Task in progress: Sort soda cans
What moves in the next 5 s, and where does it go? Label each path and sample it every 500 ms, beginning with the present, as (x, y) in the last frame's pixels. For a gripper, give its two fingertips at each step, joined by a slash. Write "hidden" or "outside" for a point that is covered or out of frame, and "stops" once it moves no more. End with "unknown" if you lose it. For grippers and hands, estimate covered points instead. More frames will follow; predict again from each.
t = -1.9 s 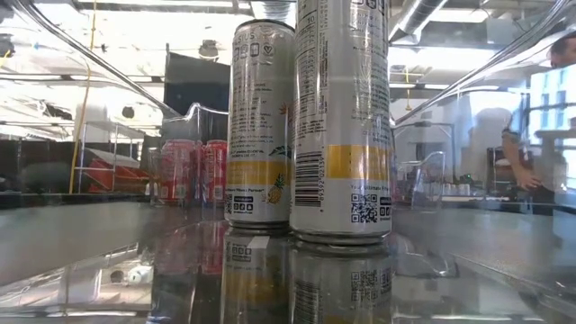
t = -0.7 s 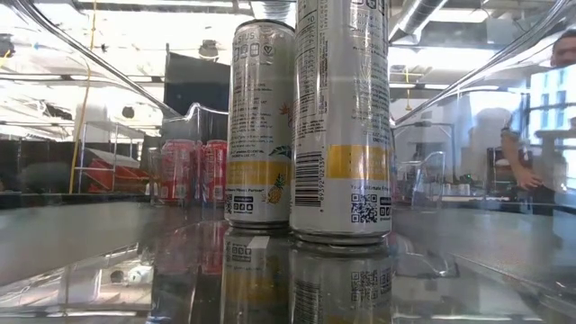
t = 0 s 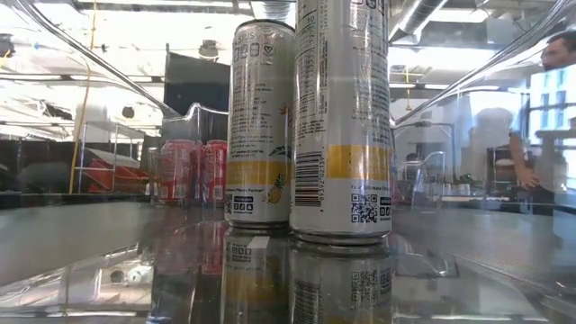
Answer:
silver Celsius Tropical Vibe can: hidden (115, 20) (192, 37) (240, 58) (246, 79) (247, 94) (254, 100) (256, 106) (255, 114) (253, 119) (250, 120)
silver can with yellow band: (342, 117) (342, 117) (342, 117) (345, 117) (350, 117) stops
robot's left gripper: outside outside outside outside outside (222, 19)/outside (221, 28)/outside (247, 24)/outside (229, 12)/outside outside outside
robot's right gripper: outside outside outside outside outside outside outside outside/(484, 4) outside/(479, 3) outside/(484, 22) outside

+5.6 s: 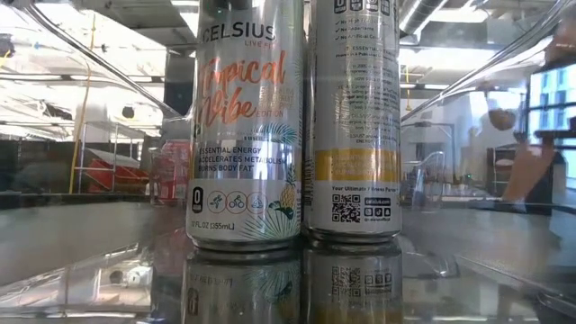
silver Celsius Tropical Vibe can: (247, 121) (258, 119) stops
robot's left gripper: (200, 54)/outside (214, 71)/(255, 38) (196, 105)/(235, 81) (214, 106)/(253, 88) (167, 37)/outside outside (196, 42)/(196, 42) (238, 83)/(238, 83) (262, 125)/(270, 122) (271, 140)/(279, 137) (267, 149)/(275, 148)
robot's right gripper: outside outside outside/(533, 27) outside/(562, 81) outside/(521, 20) outside/(390, 9) (306, 79)/(306, 79) (307, 120)/(307, 120) (335, 69)/(335, 69) (354, 62)/(354, 62) (355, 62)/(355, 62)

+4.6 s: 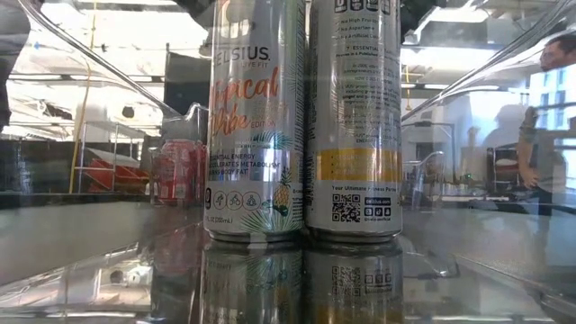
clear bin with red cans: (196, 175) (196, 175) (196, 175) (196, 175) (196, 175) (190, 174) (180, 173) (167, 171) (162, 171) stops
robot's left gripper: (272, 144)/(281, 142) (269, 152)/(276, 151) (262, 167)/(268, 167) (265, 150)/(274, 152) (268, 156)/(273, 156) (265, 164)/(265, 164) (251, 164)/(251, 164) (230, 149)/(230, 149) (221, 140)/(225, 139) (164, 108)/(177, 105) (130, 107)/(138, 107)
robot's right gripper: (354, 63)/(354, 63) (354, 62)/(354, 62) (354, 62)/(354, 62) (354, 62)/(354, 62) (353, 60)/(353, 60) (353, 59)/(353, 59) (350, 56)/(350, 56) (347, 51)/(347, 51) (345, 49)/(345, 50) (347, 64)/(347, 65) (336, 65)/(336, 67)

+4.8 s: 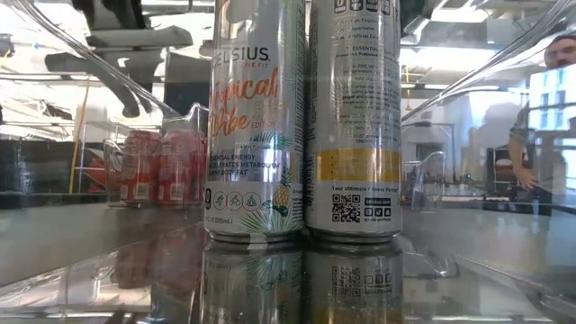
clear bin with red cans: (162, 171) (162, 171) (162, 171) (162, 171) (162, 171) (162, 171) (162, 171) (162, 171) (178, 172) (188, 173) (190, 173)
robot's left gripper: (138, 117)/(148, 115) (121, 115)/(128, 116) (131, 132)/(144, 134) (142, 151)/(146, 152) (161, 153)/(164, 153) (167, 156)/(168, 156) (143, 152)/(154, 154) (153, 164)/(154, 164) (184, 163)/(184, 163) (202, 163)/(204, 163) (190, 145)/(202, 143)
robot's right gripper: (336, 60)/(336, 61) (336, 67)/(337, 69) (342, 71)/(342, 72) (350, 77)/(350, 78) (355, 81)/(355, 82) (357, 83)/(358, 84) (358, 84)/(358, 85) (360, 84)/(360, 86) (358, 83)/(358, 85) (350, 79)/(350, 80) (349, 79)/(350, 80)

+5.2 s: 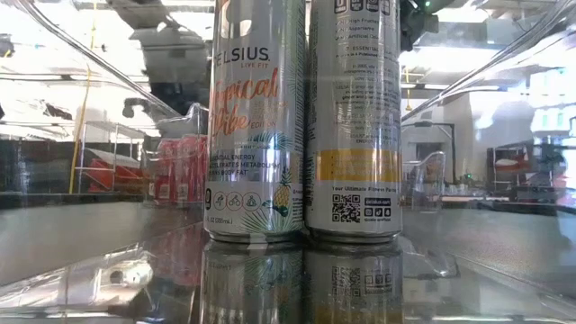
clear bin with red cans: (190, 173) (190, 173) (194, 173) (210, 173) (226, 174) (229, 175) (229, 175) (229, 175) (229, 175) (227, 175) (219, 176)
robot's left gripper: (169, 138)/(182, 137) (141, 150)/(153, 149) (152, 154)/(155, 154) (171, 156)/(171, 156) (195, 157)/(196, 157) (201, 158)/(202, 158) (200, 136)/(208, 135) (228, 111)/(231, 109) (205, 153)/(205, 153) (177, 155)/(177, 155) (164, 134)/(164, 134)
robot's right gripper: (349, 79)/(350, 80) (350, 79)/(350, 81) (351, 80)/(351, 81) (352, 80)/(353, 82) (357, 82)/(358, 83) (354, 81)/(354, 82) (368, 100)/(368, 101) (378, 98)/(378, 99) (377, 96)/(377, 96) (377, 96)/(378, 97) (394, 103)/(394, 104)

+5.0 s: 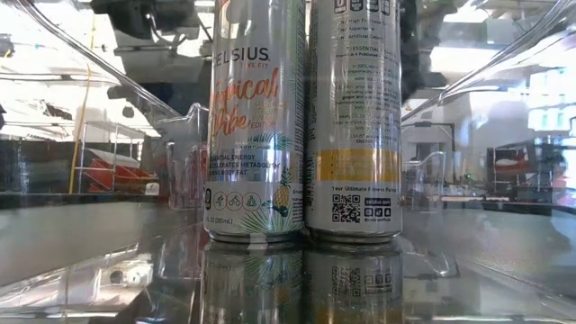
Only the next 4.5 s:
clear plastic bin: (405, 182) (405, 182) (405, 182) (383, 181) hidden hidden hidden hidden hidden hidden
robot's left gripper: (164, 134)/(164, 134) (211, 111)/(211, 111) (212, 108)/(212, 108) (210, 110)/(210, 110) (213, 107)/(213, 107) (206, 112)/(206, 112) (200, 115)/(200, 115) (196, 117)/(196, 117) (183, 121)/(183, 121) (183, 121)/(183, 121)
robot's right gripper: (394, 103)/(394, 104) (438, 131)/(439, 132) (440, 162)/(441, 162) (410, 153)/(411, 153) (340, 142)/(341, 143) (385, 131)/(386, 131) (392, 167)/(392, 168) (365, 157)/(366, 158) (339, 165)/(340, 165) (346, 138)/(346, 139)

